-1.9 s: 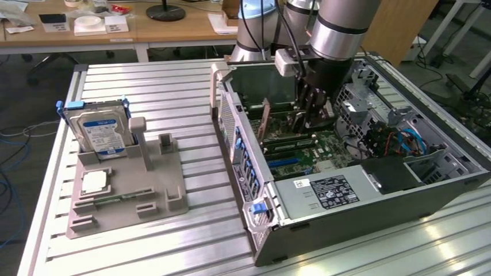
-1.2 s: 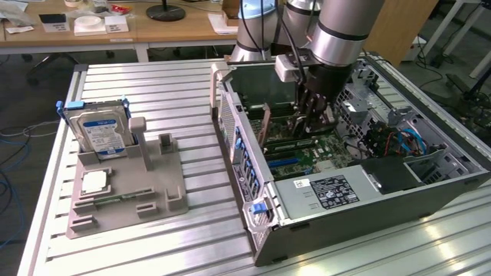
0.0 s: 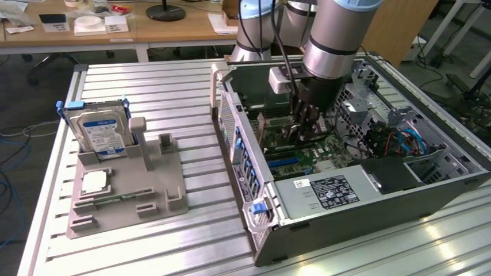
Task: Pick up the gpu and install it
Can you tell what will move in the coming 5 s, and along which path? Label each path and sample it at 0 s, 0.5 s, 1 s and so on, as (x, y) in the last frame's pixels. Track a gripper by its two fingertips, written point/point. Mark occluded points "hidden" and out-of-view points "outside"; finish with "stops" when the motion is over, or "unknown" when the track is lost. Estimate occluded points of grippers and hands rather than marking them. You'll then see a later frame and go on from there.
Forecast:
graphics card with metal bracket: (288, 135) (286, 137) (285, 139) (285, 142) (285, 143) (285, 143) (284, 144) stops
gripper: (294, 138)/(297, 145) (293, 141)/(296, 148) (291, 144)/(294, 151) (291, 148)/(294, 154) (291, 148)/(294, 154) (290, 149)/(293, 155) (289, 150)/(292, 157) (288, 151)/(291, 158) stops

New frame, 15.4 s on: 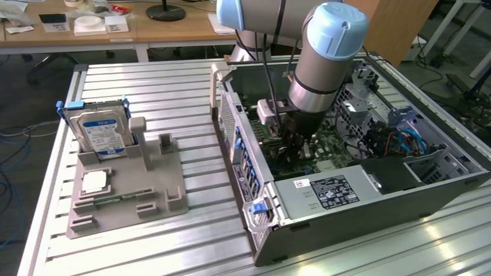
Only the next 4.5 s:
gripper: (282, 158)/(285, 164) (281, 159)/(284, 165) (281, 159)/(283, 165) (281, 159)/(283, 165) (281, 154)/(285, 166) (283, 149)/(287, 160) (285, 143)/(290, 155) (287, 137)/(292, 149) (287, 137)/(292, 148) (288, 140)/(290, 145)

